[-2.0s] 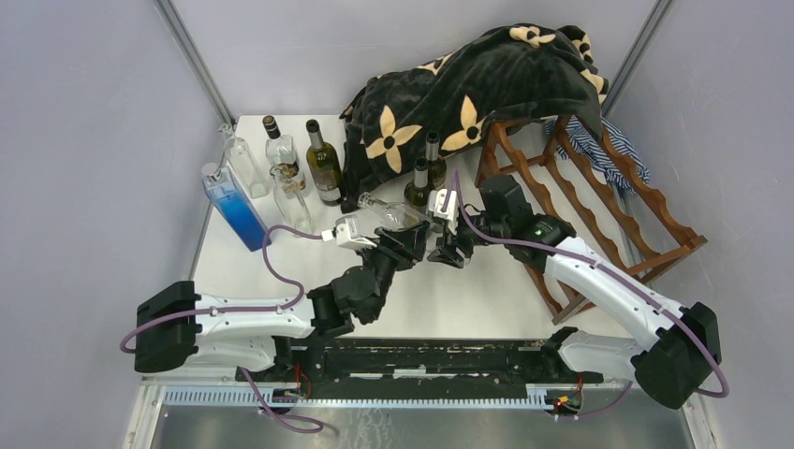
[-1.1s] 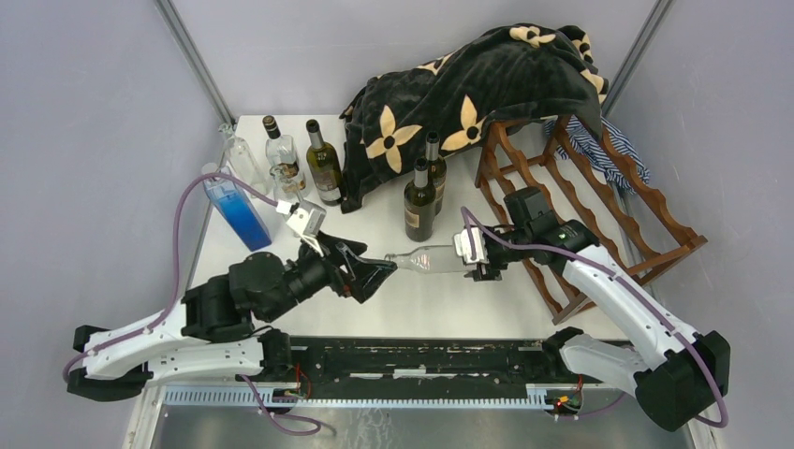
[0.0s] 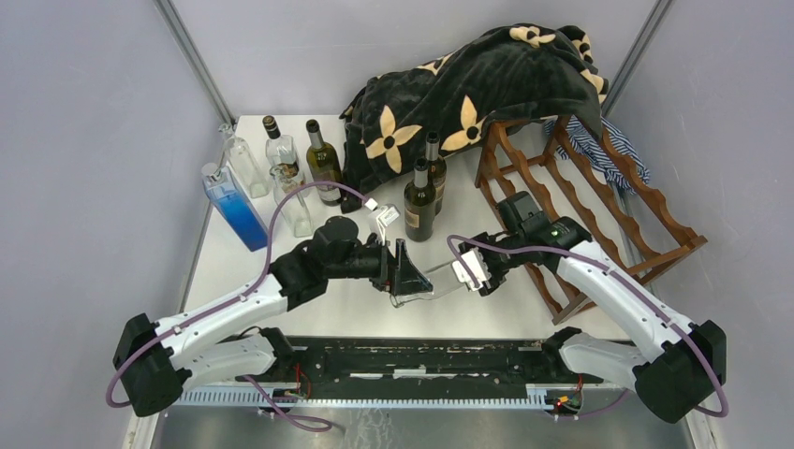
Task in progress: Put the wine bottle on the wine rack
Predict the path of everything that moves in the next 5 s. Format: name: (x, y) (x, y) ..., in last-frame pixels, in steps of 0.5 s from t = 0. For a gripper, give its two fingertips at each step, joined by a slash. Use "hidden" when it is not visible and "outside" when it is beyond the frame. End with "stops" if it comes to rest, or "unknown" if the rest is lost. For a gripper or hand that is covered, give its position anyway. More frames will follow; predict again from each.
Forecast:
clear glass bottle: (445, 279) (444, 278) (444, 277) (444, 277) (443, 276) (441, 275) (444, 282) (450, 278) (472, 284) (499, 291) (509, 298)
robot's left gripper: (415, 279)/(431, 287) (422, 280)/(437, 286) (423, 281)/(434, 286) (423, 283)/(434, 287) (413, 287)/(427, 294) (408, 293)/(415, 296) (410, 299)/(415, 301) (409, 303)/(413, 304) (430, 316)/(435, 317) (462, 312)/(467, 313) (470, 318)/(476, 320)
robot's right gripper: (468, 281)/(457, 257) (468, 280)/(457, 255) (469, 278)/(459, 254) (469, 278)/(459, 254) (468, 276)/(458, 252) (468, 276)/(458, 251) (470, 285)/(456, 254) (459, 267)/(442, 225) (463, 214)/(463, 165) (465, 202)/(471, 155) (467, 205)/(474, 158)

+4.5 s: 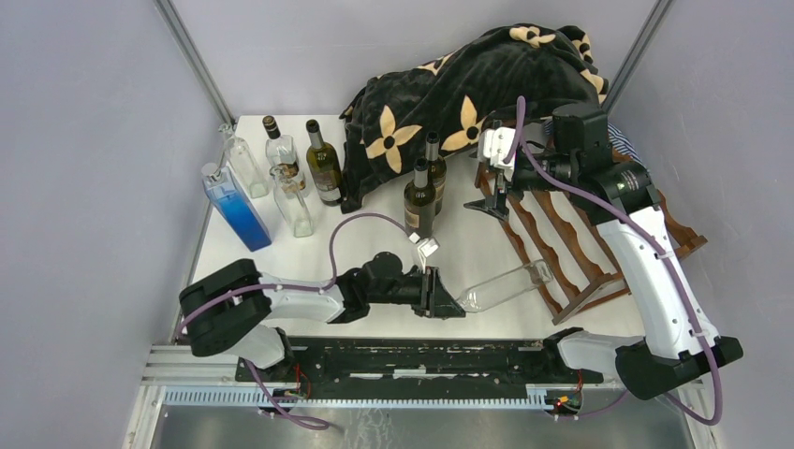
clear glass bottle: (499, 290) (509, 298) (521, 295) (532, 296) (543, 294) (560, 287) (578, 282) (587, 278) (592, 277) stops
robot's left gripper: (460, 311)/(465, 313) (469, 318)/(474, 320) (484, 314)/(489, 316) (496, 316)/(501, 317) (504, 316)/(509, 316) (523, 309)/(527, 309) (544, 304)/(549, 304) (557, 298)/(562, 297) (562, 295)/(568, 293) (560, 295)/(571, 292) (550, 293)/(569, 288)
robot's right gripper: (465, 203)/(471, 155) (467, 205)/(474, 158) (493, 187)/(514, 147) (541, 202)/(571, 174) (537, 200)/(546, 193) stops

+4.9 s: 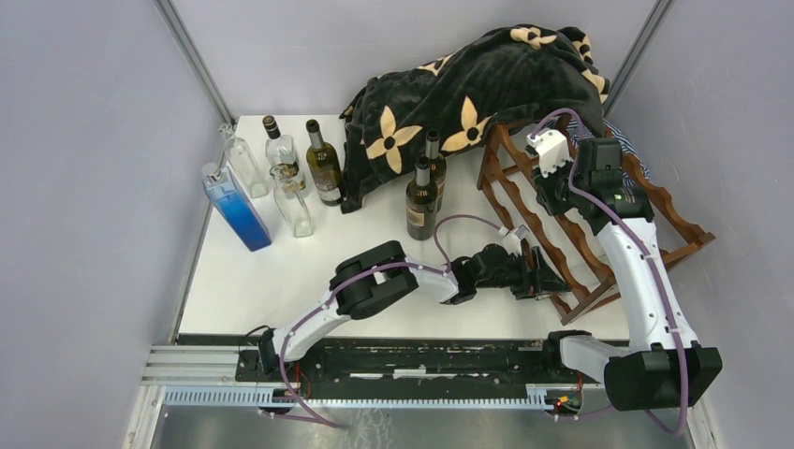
robot's left gripper: (551, 294)/(569, 289) (543, 294)/(563, 290) (530, 287)/(552, 286) (526, 295)/(530, 296) (537, 302)/(539, 302) (543, 300)/(545, 301) (542, 299)/(546, 300) (514, 296)/(528, 303) (476, 153)/(510, 168) (429, 105)/(449, 109) (411, 146)/(439, 160)
robot's right gripper: (537, 198)/(545, 193) (537, 199)/(544, 194) (537, 199)/(544, 194) (537, 199)/(544, 194) (537, 199)/(544, 194) (537, 199)/(544, 194) (535, 199)/(544, 193) (520, 196)/(544, 174) (513, 173)/(543, 140) (500, 176)/(527, 143) (494, 187)/(517, 151)

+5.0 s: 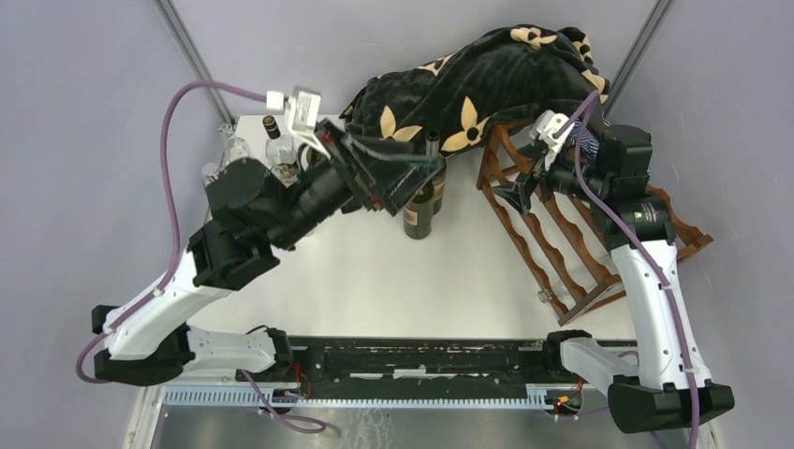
dark green wine bottle: (419, 205) (419, 205) (419, 205) (419, 205) (418, 214) (416, 248) (419, 259) (421, 256) (424, 258) (427, 262) (428, 270)
robot's left gripper: (413, 144)/(441, 158) (377, 190)/(414, 209) (398, 165)/(425, 177) (409, 163)/(433, 172) (424, 167)/(434, 171) (393, 204)/(402, 207) (379, 221)/(386, 220) (372, 219)/(378, 217) (373, 221)/(378, 219) (361, 224)/(379, 221) (355, 240)/(381, 247)
robot's right gripper: (494, 186)/(517, 151) (484, 218)/(497, 177) (483, 216)/(495, 175) (481, 214)/(493, 175) (480, 215)/(492, 176) (450, 248)/(453, 207) (434, 277)/(435, 240) (429, 283)/(429, 247) (430, 281)/(430, 249) (440, 289)/(437, 257) (452, 285)/(443, 252)

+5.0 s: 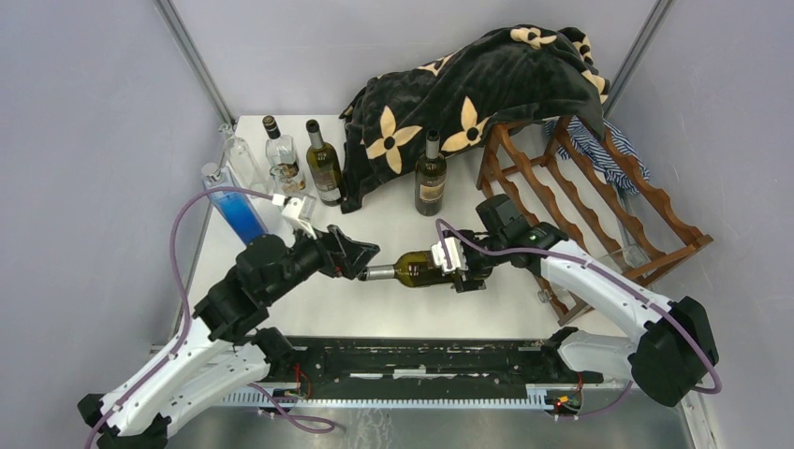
dark green wine bottle: (428, 269) (432, 279) (435, 281) (436, 279) (434, 279) (440, 283) (453, 289) (474, 284) (496, 276) (510, 270) (523, 264)
robot's left gripper: (352, 238)/(378, 245) (395, 274)/(415, 283) (403, 296)/(414, 303) (407, 305)/(411, 308) (406, 307)/(410, 311) (400, 312)/(404, 315) (415, 322)/(420, 327) (442, 309)/(449, 315) (458, 305)/(464, 311) (466, 303)/(472, 309) (483, 294)/(490, 301)
robot's right gripper: (451, 285)/(443, 252) (461, 289)/(446, 259) (463, 283)/(448, 253) (464, 284)/(449, 254) (463, 285)/(446, 250) (456, 277)/(435, 237) (453, 260)/(437, 215) (460, 240)/(455, 192) stops

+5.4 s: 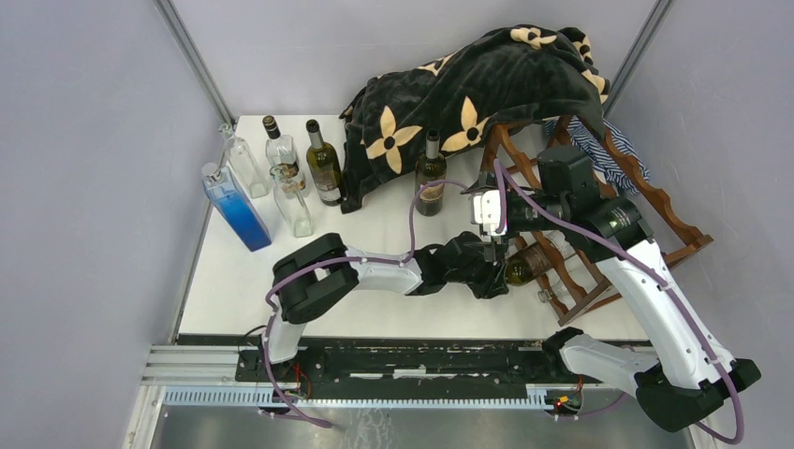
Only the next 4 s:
dark green wine bottle: (536, 259) (545, 252) (551, 247) (559, 244) (565, 242) (570, 240) (574, 239) stops
robot's left gripper: (501, 284)/(508, 290) (509, 274)/(516, 280) (516, 270)/(523, 276) (524, 265)/(530, 271) (528, 259)/(535, 265) (530, 262)/(536, 267) (530, 257)/(544, 268) (518, 250)/(536, 263) (503, 260)/(520, 276)

